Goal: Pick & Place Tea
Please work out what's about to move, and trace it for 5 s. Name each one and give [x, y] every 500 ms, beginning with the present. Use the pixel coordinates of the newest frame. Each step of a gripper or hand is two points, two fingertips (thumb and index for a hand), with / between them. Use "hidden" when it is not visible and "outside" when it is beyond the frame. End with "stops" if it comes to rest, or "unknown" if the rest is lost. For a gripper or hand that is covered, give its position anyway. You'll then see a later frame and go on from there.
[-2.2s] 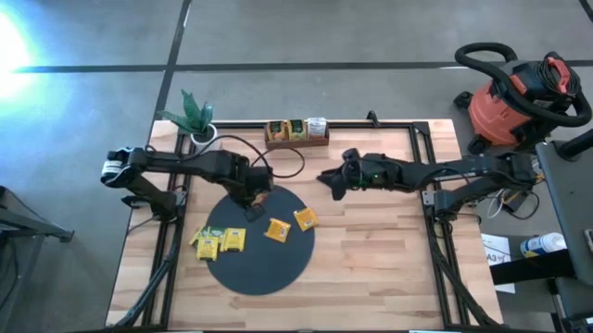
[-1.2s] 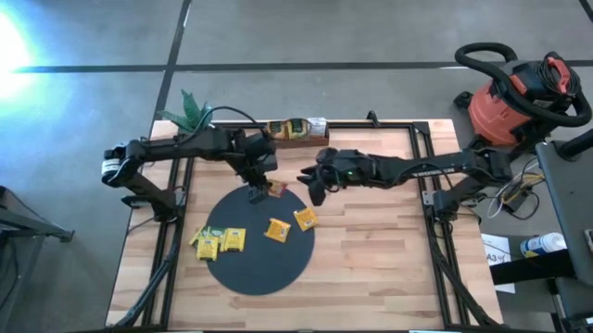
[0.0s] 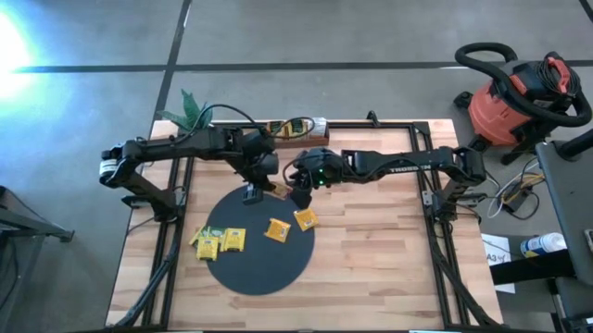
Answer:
orange tea bag: [278, 191] [277, 191] [276, 191] [275, 191] [276, 190] [276, 191] [277, 192] [278, 192] [279, 192] [279, 188] [278, 166]
robot's left gripper: [271, 190]/[271, 190] [268, 188]/[268, 188] [267, 190]/[267, 190] [269, 191]/[269, 191] [271, 190]/[271, 190] [274, 188]/[274, 188] [275, 187]/[275, 187] [276, 188]/[276, 188] [276, 188]/[276, 188] [276, 188]/[276, 188] [271, 172]/[271, 172]
robot's right gripper: [288, 183]/[290, 178] [286, 190]/[288, 184] [286, 190]/[288, 184] [285, 193]/[288, 186] [286, 190]/[287, 189] [286, 192]/[287, 191] [286, 196]/[286, 196] [287, 196]/[288, 196] [288, 196]/[288, 196] [289, 197]/[289, 197] [294, 197]/[294, 197]

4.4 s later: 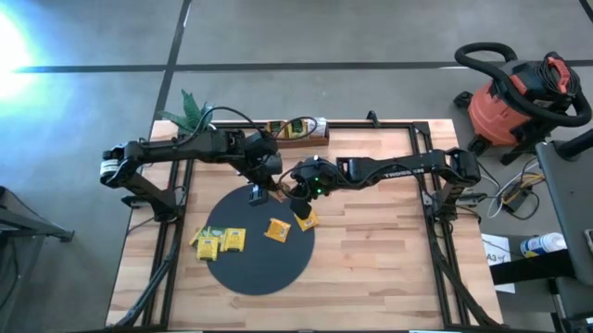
orange tea bag: [279, 192] [278, 171] [277, 149] [278, 136] [280, 135] [282, 134] [281, 133] [281, 132] hidden [280, 130] [280, 130]
robot's left gripper: [276, 188]/[276, 188] [272, 177]/[272, 177] [269, 163]/[269, 163] [267, 137]/[267, 137] [270, 129]/[270, 129] [270, 135]/[270, 135] [277, 132]/[277, 134] [271, 120]/[271, 125] [289, 141]/[289, 146] [267, 174]/[268, 178] [236, 205]/[238, 208]
robot's right gripper: [289, 197]/[289, 197] [290, 195]/[290, 195] [302, 201]/[302, 201] [312, 191]/[312, 191] [323, 204]/[324, 204] [327, 209]/[327, 209] [327, 209]/[327, 209] [326, 207]/[326, 207] [321, 203]/[321, 202] [314, 207]/[314, 207] [309, 209]/[309, 209]

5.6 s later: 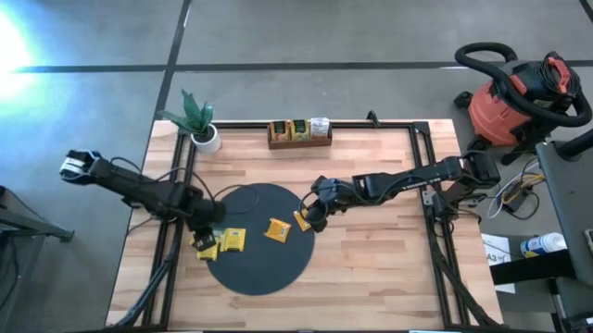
orange tea bag: [306, 218] [306, 218] [306, 218] [306, 218] [306, 218] [306, 218] [306, 218] [308, 217] [305, 217] [304, 216] [303, 195]
robot's left gripper: [207, 237]/[208, 240] [207, 232]/[210, 238] [200, 238]/[204, 245] [207, 242]/[211, 247] [227, 233]/[230, 240] [265, 208]/[268, 212] [293, 213]/[295, 218] [295, 219]/[297, 224] [297, 217]/[299, 222] [297, 217]/[299, 222] [293, 201]/[296, 207]
robot's right gripper: [307, 210]/[307, 209] [307, 208]/[307, 208] [307, 208]/[308, 208] [307, 208]/[307, 207] [309, 214]/[309, 214] [316, 224]/[316, 224] [315, 223]/[322, 220] [311, 223]/[318, 220] [307, 220]/[310, 219] [306, 216]/[308, 215] [306, 203]/[306, 203]

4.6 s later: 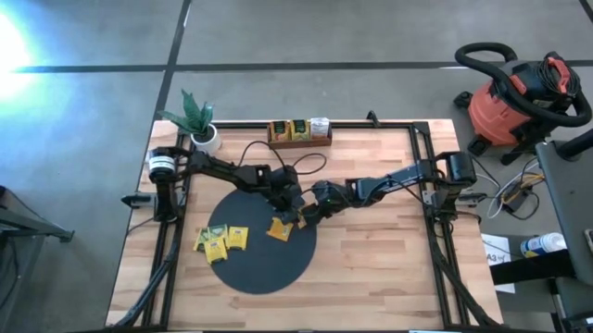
orange tea bag: [304, 216] [303, 190] [306, 169] [309, 152] [309, 151] [309, 150] [309, 150] [309, 148] [308, 140] [293, 155] [287, 166]
robot's left gripper: [297, 217]/[299, 222] [290, 191]/[293, 196] [278, 158]/[282, 161] [282, 148]/[286, 149] [298, 152]/[300, 151] [299, 148]/[302, 146] [309, 152]/[310, 151] [309, 150]/[309, 149] [308, 144]/[308, 144] [296, 138]/[296, 138] [278, 178]/[278, 178]
robot's right gripper: [307, 216]/[308, 215] [308, 195]/[308, 195] [316, 164]/[316, 164] [314, 157]/[314, 157] [318, 153]/[318, 153] [316, 154]/[316, 154] [316, 154]/[316, 154] [315, 154]/[315, 154] [307, 163]/[308, 161] [311, 166]/[316, 159] [297, 179]/[300, 173]

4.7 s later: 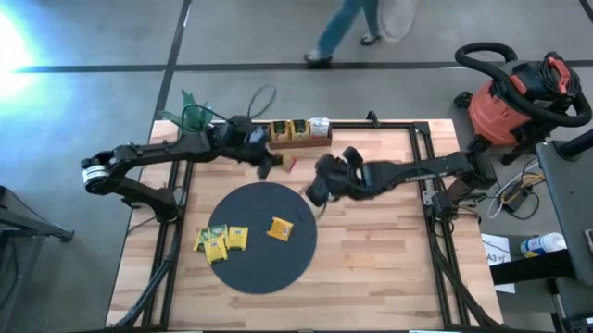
orange tea bag: [285, 163] [288, 168] [290, 173] [288, 170] [285, 173] [280, 145] [282, 136] stops
human hand: outside outside outside outside outside outside [246, 327]/[246, 318] [246, 324]/[247, 315] [245, 320]/[249, 312] [253, 316]/[249, 306] outside
robot's left gripper: [284, 160]/[284, 160] [275, 175]/[275, 175] [283, 173]/[283, 173] [287, 165]/[287, 165] [278, 173]/[278, 173] [271, 149]/[271, 149] [277, 134]/[277, 134] [277, 133]/[277, 133] [277, 139]/[277, 139] [280, 133]/[280, 137] [274, 125]/[275, 131]
robot's right gripper: [318, 171]/[324, 166] [293, 173]/[295, 167] [292, 177]/[294, 171] [292, 177]/[293, 171] [292, 175]/[294, 170] [295, 173]/[298, 165] [304, 177]/[307, 171] [308, 178]/[310, 174] stops

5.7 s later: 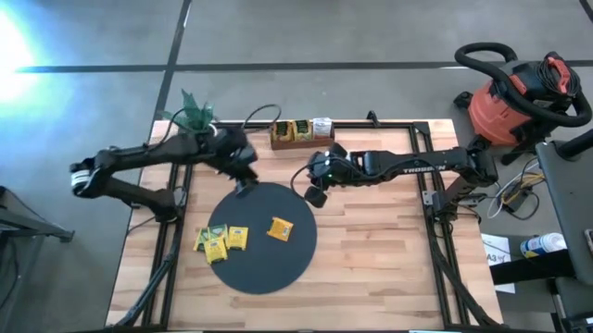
robot's left gripper: [259, 176]/[260, 182] [236, 213]/[238, 218] [240, 219]/[242, 225] [263, 222]/[264, 227] [272, 231]/[275, 235] [273, 224]/[276, 228] [262, 221]/[266, 225] [263, 220]/[267, 224] [263, 220]/[267, 224] [264, 220]/[268, 224] [270, 222]/[274, 225]
robot's right gripper: [308, 176]/[310, 173] [303, 179]/[305, 176] [301, 208]/[303, 205] [304, 220]/[307, 218] [296, 230]/[297, 227] [293, 233]/[294, 232] [289, 231]/[290, 230] [293, 237]/[294, 236] stops

